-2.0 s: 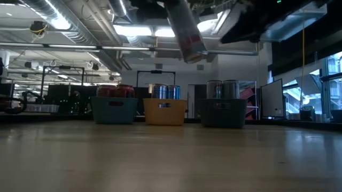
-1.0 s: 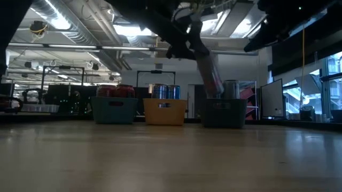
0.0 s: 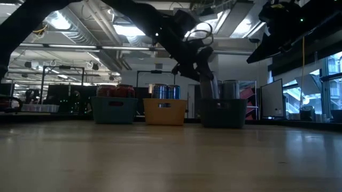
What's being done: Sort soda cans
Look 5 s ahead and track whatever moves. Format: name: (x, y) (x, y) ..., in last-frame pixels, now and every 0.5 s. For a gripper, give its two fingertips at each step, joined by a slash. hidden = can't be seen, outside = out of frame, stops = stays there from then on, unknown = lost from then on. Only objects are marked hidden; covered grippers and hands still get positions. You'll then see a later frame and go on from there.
robot's left gripper: (204, 80)/(213, 77) (204, 85)/(213, 83) (201, 86)/(214, 83) (202, 69)/(214, 64) (186, 25)/(187, 11) (124, 10)/outside outside outside outside outside outside

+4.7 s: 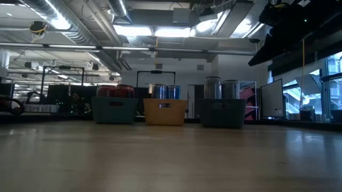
tall silver soda can: hidden hidden hidden hidden (53, 35) (86, 32) (142, 27) (198, 22) (212, 38) (226, 53) (227, 65)
robot's left gripper: outside outside outside outside outside (123, 14)/(115, 2) (175, 8)/(172, 1) outside (206, 10)/(211, 6) (218, 38)/(226, 37) (218, 49)/(227, 48)
robot's right gripper: (249, 65)/(249, 65) (249, 64)/(249, 64) (249, 64)/(249, 64) (249, 64)/(249, 64) (249, 61)/(249, 61) (246, 38)/(246, 38) (223, 44)/(223, 45) (219, 49)/(219, 49) (255, 12)/(255, 12) (264, 16)/(264, 16) (269, 32)/(269, 32)

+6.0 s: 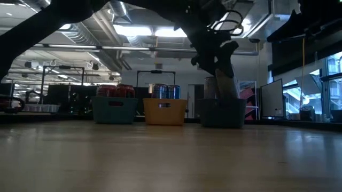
tall silver soda can: (228, 90) (228, 93) (228, 96) (228, 98) (228, 99) (229, 99) (230, 99) (230, 99) (230, 99) (230, 99) (227, 99)
robot's left gripper: (221, 76)/(231, 76) (220, 80)/(232, 80) (223, 82)/(234, 82) (221, 83)/(233, 83) (222, 84)/(233, 84) (219, 84)/(235, 83) (222, 72)/(237, 71) (207, 40)/(221, 36) (172, 39)/(183, 38) (115, 60)/(125, 58) (81, 73)/(94, 74)
robot's right gripper: (267, 40)/(267, 40) (267, 42)/(267, 42) (267, 42)/(267, 42) (267, 43)/(267, 43) (267, 43)/(267, 43) (267, 43)/(267, 43) (267, 43)/(267, 43) (267, 43)/(267, 43) (266, 75)/(266, 75) (262, 103)/(262, 103) (253, 111)/(253, 111)

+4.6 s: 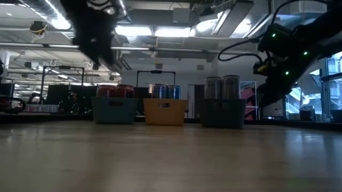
tall silver soda can: (213, 100) (209, 100) (206, 100) (203, 100) (202, 100) (196, 100) (194, 100) stops
tall silver soda can: (230, 99) (226, 99) (223, 99) (220, 99) (220, 100) (213, 99) (211, 99) stops
dark gray-green plastic bin: (221, 113) (219, 113) (216, 113) (213, 113) (211, 113) (205, 113) (203, 113) stops
robot's left gripper: (104, 65)/(114, 64) (81, 73)/(94, 74) (80, 74)/(96, 73) (80, 73)/(95, 73) (88, 72)/(102, 71) (88, 71)/(103, 71) (71, 75)/(88, 78) (88, 81)/(102, 82) (96, 76)/(109, 73) (70, 86)/(90, 88) (70, 96)/(91, 98)
robot's right gripper: (260, 106)/(260, 106) (250, 112)/(250, 112) (238, 113)/(238, 113) (228, 114)/(228, 113) (228, 114)/(228, 114) (221, 111)/(221, 111) (224, 108)/(224, 108) (232, 103)/(232, 103) (233, 61)/(233, 61) (231, 68)/(231, 68) (230, 71)/(230, 71)

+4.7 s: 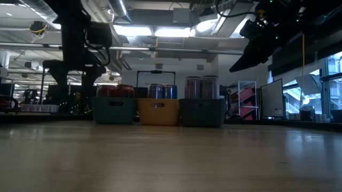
dark gray-green plastic bin: (202, 113) (202, 113) (202, 113) (202, 113) (202, 113) (202, 113) (203, 113) (203, 113) (208, 113) stops
teal plastic bin: (114, 110) (114, 110) (114, 110) (114, 110) (114, 110) (114, 110) (116, 110) (118, 110) (122, 110) stops
robot's left gripper: (67, 92)/(87, 96) (84, 91)/(100, 91) (106, 95)/(114, 96) (106, 107)/(111, 110) (109, 108)/(110, 109) (109, 109)/(109, 109) (107, 108)/(107, 108) (107, 107)/(107, 107) (116, 110)/(116, 110) (118, 110)/(117, 111) (125, 96)/(122, 98)
robot's right gripper: (230, 70)/(230, 71) (230, 71)/(230, 71) (232, 73)/(232, 73) (232, 72)/(232, 73) (231, 72)/(231, 72) (231, 72)/(231, 72) (231, 72)/(231, 72) (228, 78)/(228, 78) (226, 77)/(226, 77) stops

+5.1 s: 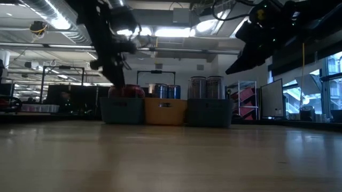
robot's left gripper: (124, 90)/(121, 92) (120, 61)/(119, 61) (120, 57)/(119, 57) (122, 56)/(121, 55) (125, 53)/(125, 52) (119, 35)/(119, 35) (103, 41)/(103, 41) (96, 47)/(96, 46) (97, 70)/(97, 70) (96, 68)/(95, 68) (87, 46)/(86, 46)
robot's right gripper: (227, 73)/(227, 73) (216, 100)/(216, 100) (213, 105)/(213, 105) (208, 106)/(208, 106) (220, 74)/(220, 74) (257, 32)/(257, 32) (269, 43)/(269, 43) (261, 62)/(261, 62) stops

